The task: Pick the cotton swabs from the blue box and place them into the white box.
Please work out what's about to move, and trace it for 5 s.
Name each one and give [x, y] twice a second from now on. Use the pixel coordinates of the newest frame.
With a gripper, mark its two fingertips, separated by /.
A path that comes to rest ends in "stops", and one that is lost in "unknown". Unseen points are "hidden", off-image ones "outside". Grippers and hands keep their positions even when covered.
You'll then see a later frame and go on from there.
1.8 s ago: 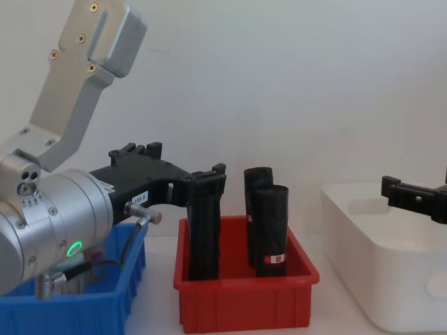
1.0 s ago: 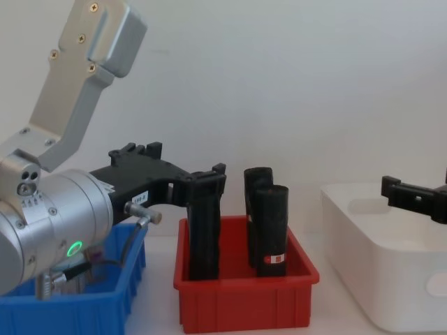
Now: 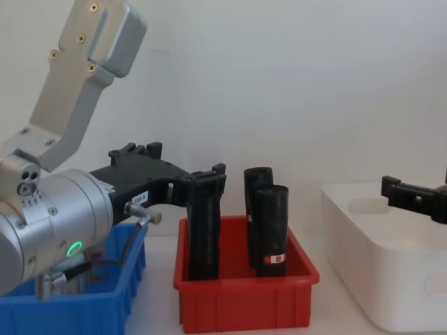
clear cotton swab jar with light blue lid: [65, 281] [65, 281] [65, 281] [65, 281] [65, 281] [65, 280] [66, 280] [64, 275] [70, 252] [94, 211] [136, 178]
left gripper: [220, 173]/[155, 151] [211, 174]/[147, 153] [172, 194]/[110, 177] [134, 213]/[73, 202] [105, 232]/[46, 224] [92, 249]/[40, 242] [86, 260]/[49, 253] [82, 258]/[51, 253] [88, 230]/[58, 226] [112, 186]/[82, 183] [154, 151]/[124, 149]

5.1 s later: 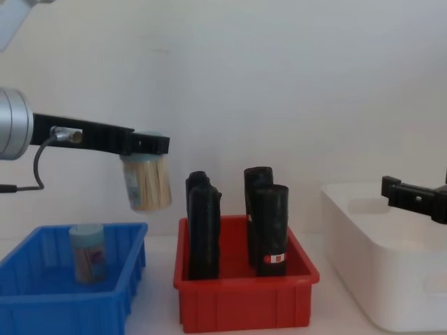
clear cotton swab jar with light blue lid: [145, 172] [202, 158] [242, 150] [252, 147] [254, 147] [256, 147] [256, 147] [256, 147] [254, 145] [257, 142] [282, 144]
left gripper: [163, 145]/[133, 142] [220, 128]/[192, 126] [261, 117]/[233, 116] [272, 114]/[245, 113] [276, 113]/[248, 112] [277, 113]/[249, 112] [277, 113]/[249, 112] [277, 113]/[249, 112] [277, 113]/[244, 111] [283, 114]/[225, 106] [284, 114]/[217, 104]
right gripper: [388, 186]/[446, 176] [387, 187]/[446, 176] [367, 192]/[430, 177] [318, 206]/[376, 182] [267, 213]/[321, 177] [256, 193]/[307, 156] [255, 182]/[305, 149] [248, 174]/[294, 149] [240, 168]/[273, 150] [242, 164]/[274, 148] [266, 164]/[298, 150]

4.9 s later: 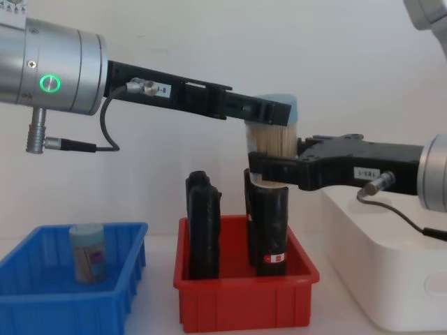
clear cotton swab jar with light blue lid: [272, 141] [324, 156] [376, 171] [429, 186] [424, 251] hidden hidden hidden hidden hidden hidden
left gripper: [284, 114]/[217, 104] [284, 114]/[217, 104] [284, 114]/[217, 104] [284, 114]/[217, 104] [284, 114]/[217, 104] [284, 114]/[217, 104] [284, 114]/[217, 104] [284, 114]/[217, 104] [278, 126]/[214, 113] [263, 145]/[205, 126] [246, 160]/[187, 137]
right gripper: [256, 162]/[288, 147] [308, 175]/[339, 161] [359, 187]/[391, 175] [411, 200]/[443, 188] [404, 223]/[445, 216] [400, 220]/[446, 213] [410, 185]/[446, 179] [421, 158]/[446, 152] [418, 157]/[446, 151] [405, 172]/[446, 164] [392, 183]/[446, 173]

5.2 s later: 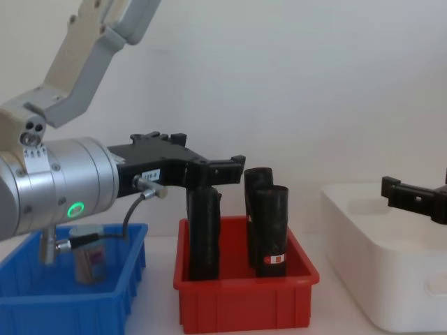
black bag roll with red and white label: [270, 243] [270, 243] [270, 243] [270, 243] [270, 243] [270, 243] [270, 243] [270, 243] [273, 226] [288, 174] [335, 157]
left gripper: [239, 165]/[179, 142] [226, 171]/[162, 149] [220, 173]/[155, 151] stops
right gripper: [388, 186]/[446, 176] [388, 186]/[446, 176] [386, 187]/[446, 177] [368, 197]/[429, 185] [331, 210]/[386, 194] [287, 222]/[337, 202] [268, 225]/[309, 207] [255, 225]/[287, 211] [255, 208]/[285, 197] [272, 150]/[303, 143] [320, 130]/[352, 124]

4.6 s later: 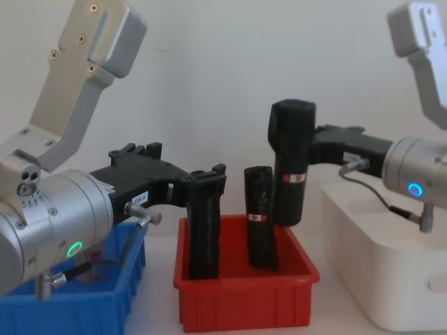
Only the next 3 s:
black bag roll with red and white label: [291, 163] [346, 155] [402, 147] [430, 194] [435, 222] [436, 243] [437, 264]
right gripper: [276, 137]/[307, 131] [330, 128]/[363, 123] [385, 119]/[418, 115] [412, 137]/[444, 132] [415, 143]/[446, 138] [414, 145]/[446, 140] [413, 147]/[446, 142]

